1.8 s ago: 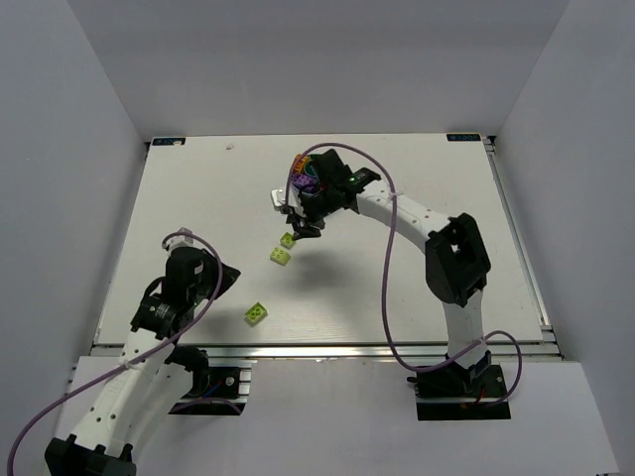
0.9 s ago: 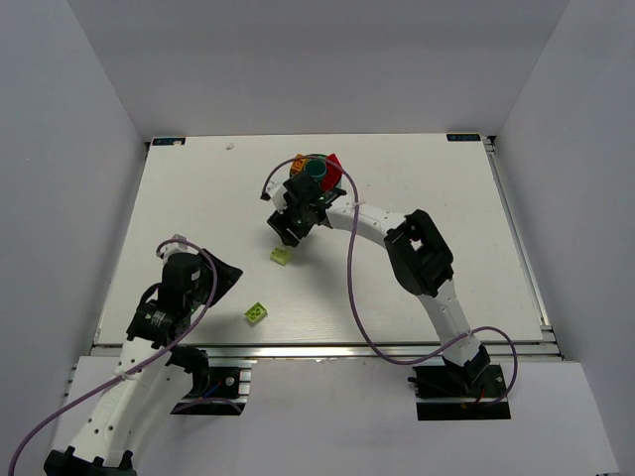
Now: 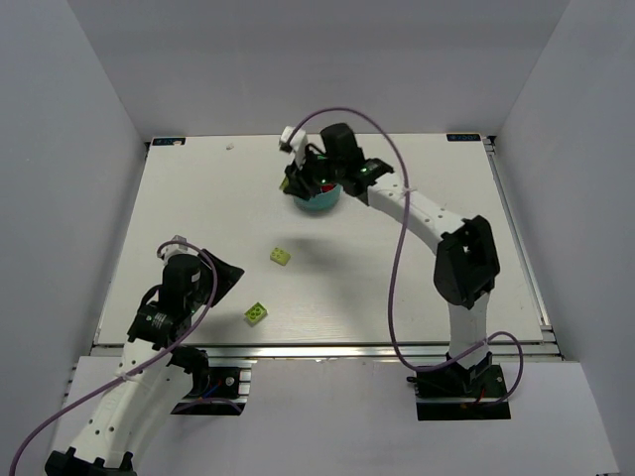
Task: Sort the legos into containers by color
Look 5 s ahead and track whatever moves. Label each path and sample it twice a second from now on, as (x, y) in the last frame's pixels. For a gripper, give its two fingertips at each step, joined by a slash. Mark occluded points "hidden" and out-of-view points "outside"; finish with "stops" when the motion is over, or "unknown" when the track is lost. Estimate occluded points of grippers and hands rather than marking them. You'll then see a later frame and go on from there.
small lime green lego brick: (287, 184) (312, 157) (313, 155) (313, 161) (314, 168) hidden hidden hidden hidden hidden hidden
robot's left gripper: (229, 282)/(241, 270) (231, 282)/(243, 270) (232, 283)/(244, 270) (232, 283)/(244, 270) (232, 283)/(244, 270) (239, 287)/(251, 276) (255, 276)/(272, 256) (261, 267)/(275, 243) (267, 261)/(282, 240) (270, 266)/(282, 250) (275, 259)/(282, 251)
robot's right gripper: (285, 191)/(289, 181) (310, 161)/(317, 153) (311, 157)/(318, 149) (312, 164)/(319, 156) (311, 165)/(321, 154) (309, 196)/(314, 168) (331, 210)/(334, 191) (350, 212)/(359, 186) (353, 213)/(363, 189) stops

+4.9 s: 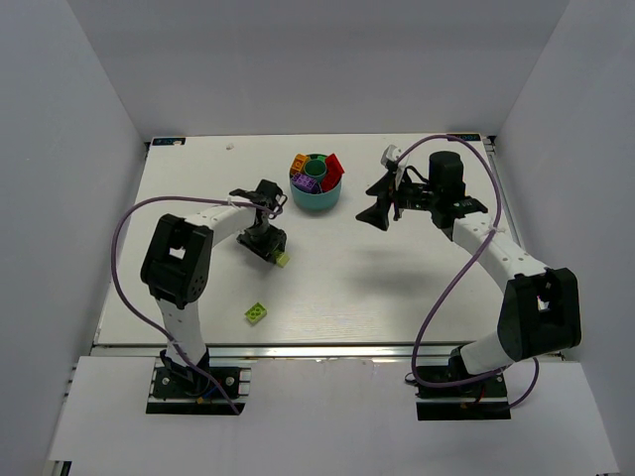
pale lime lego brick: (280, 258) (292, 225) (309, 162) hidden hidden hidden hidden hidden hidden hidden hidden
lime green lego brick: (256, 313) (256, 313) (256, 313) (256, 313) (256, 313) (256, 313) (256, 313) (256, 313) (256, 313) hidden (258, 277)
robot's left gripper: (274, 261)/(281, 252) (285, 223)/(294, 216) (304, 155)/(315, 153) (308, 153)/(319, 151) (309, 160)/(319, 159) (307, 154)/(324, 151) (237, 178)/(258, 170) (206, 237)/(226, 222) (197, 245)/(218, 230) (189, 249)/(210, 232) (188, 251)/(206, 233)
robot's right gripper: (356, 215)/(366, 192) (358, 214)/(368, 192) (359, 214)/(368, 191) (359, 214)/(368, 192) (360, 217)/(369, 194) (362, 230)/(366, 201) (313, 276)/(307, 267) (277, 326)/(259, 301) (257, 320)/(245, 296) (255, 319)/(250, 309) (264, 229)/(265, 218)

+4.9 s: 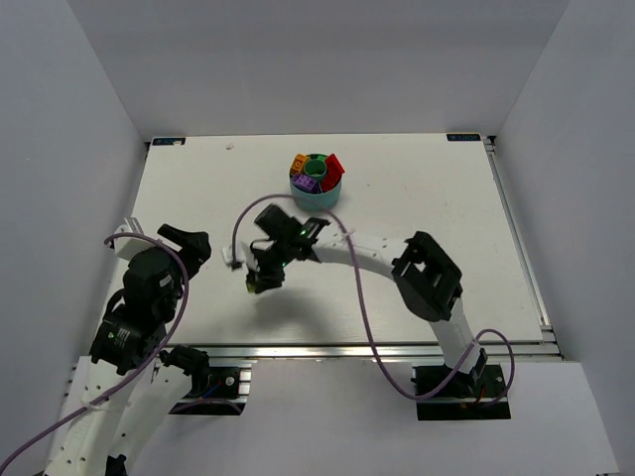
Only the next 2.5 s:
lime green lego brick: (254, 286) (283, 219) (313, 152) (315, 159) (315, 169) (315, 171)
robot's left gripper: (185, 251)/(204, 232) (198, 252)/(216, 234) (204, 250)/(222, 232) (208, 250)/(226, 233) stops
robot's right gripper: (255, 291)/(252, 280) (300, 142)/(307, 134) (310, 153)/(318, 147) (310, 160)/(317, 153) (308, 167)/(319, 158) (303, 166)/(321, 148)

